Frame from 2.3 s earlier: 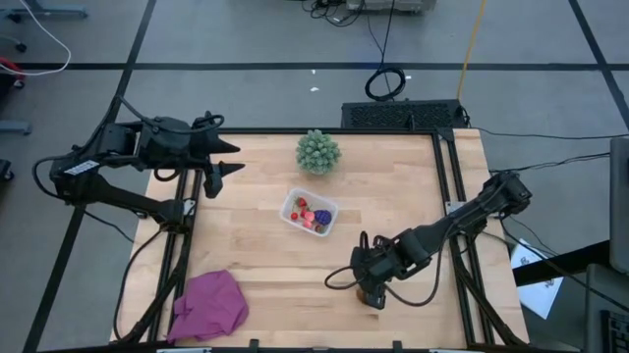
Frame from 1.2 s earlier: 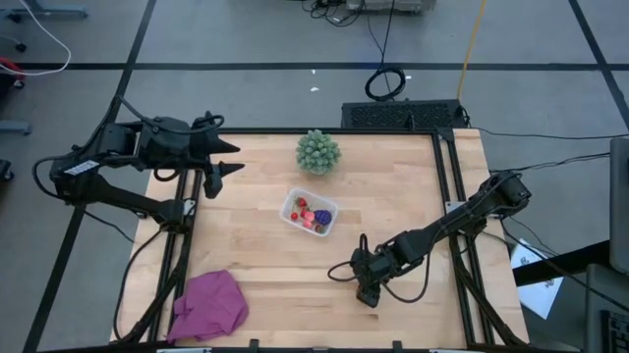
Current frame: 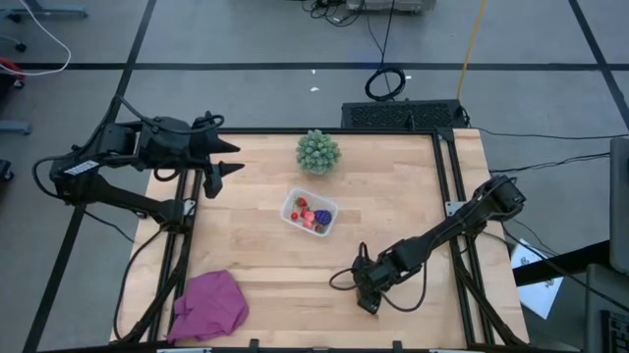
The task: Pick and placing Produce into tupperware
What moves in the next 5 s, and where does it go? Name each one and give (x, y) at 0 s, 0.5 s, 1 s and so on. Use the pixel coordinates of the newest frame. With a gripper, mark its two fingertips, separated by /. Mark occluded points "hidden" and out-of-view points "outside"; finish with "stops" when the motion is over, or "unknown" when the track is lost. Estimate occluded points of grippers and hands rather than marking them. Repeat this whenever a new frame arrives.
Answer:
brown kiwi: (365, 294) (363, 295) (361, 293) (360, 286) (355, 276) (330, 245) (311, 213) (304, 198) (308, 190) (305, 199) (302, 206)
robot's left gripper: (240, 150)/(245, 165) (240, 150)/(245, 165) (240, 150)/(245, 165) (240, 150)/(245, 166) (240, 150)/(245, 166) (242, 149)/(246, 164) (257, 154)/(261, 170) (240, 127)/(246, 143) (227, 119)/(234, 134) stops
robot's right gripper: (364, 299)/(370, 287) (364, 301)/(369, 289) (361, 296)/(366, 285) (360, 290)/(365, 279) (356, 281)/(360, 270) (332, 249)/(333, 238) (317, 217)/(317, 207) (307, 203)/(308, 192) (310, 195)/(312, 183) (309, 203)/(311, 192) (306, 210)/(308, 198)

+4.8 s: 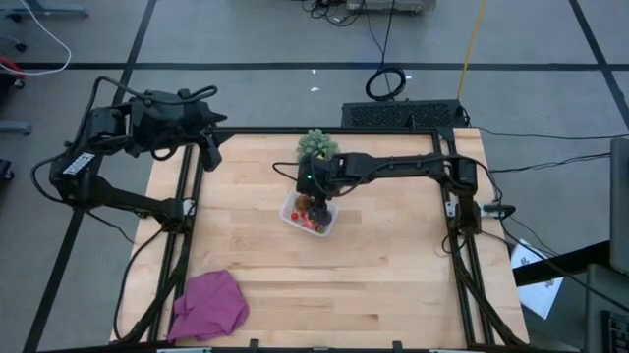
robot's left gripper: (227, 118)/(235, 134) (227, 120)/(234, 135) (227, 120)/(235, 135) (203, 127)/(207, 142) (201, 157)/(203, 171) (236, 185)/(235, 199) (243, 164)/(248, 176) (214, 166)/(218, 177) (242, 188)/(242, 200) (252, 197)/(251, 210) (257, 194)/(257, 207)
robot's right gripper: (306, 208)/(308, 196) (307, 212)/(309, 201) (303, 203)/(303, 191) (335, 192)/(335, 173) (378, 214)/(378, 197) (374, 224)/(374, 208) (382, 192)/(386, 179) (422, 189)/(423, 176) (405, 199)/(405, 186) (398, 206)/(398, 193) (397, 209)/(397, 195)

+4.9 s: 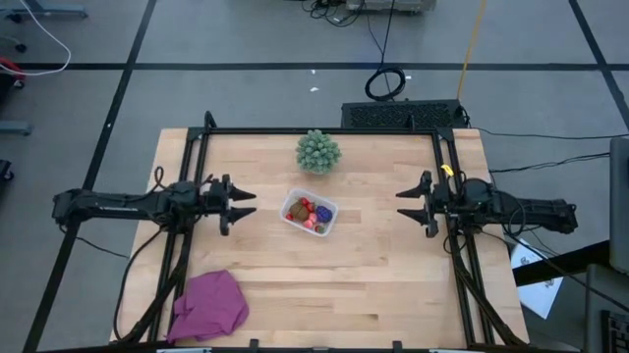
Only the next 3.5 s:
robot's left gripper: (257, 198)/(257, 211) (253, 192)/(253, 205) (245, 195)/(245, 209) stops

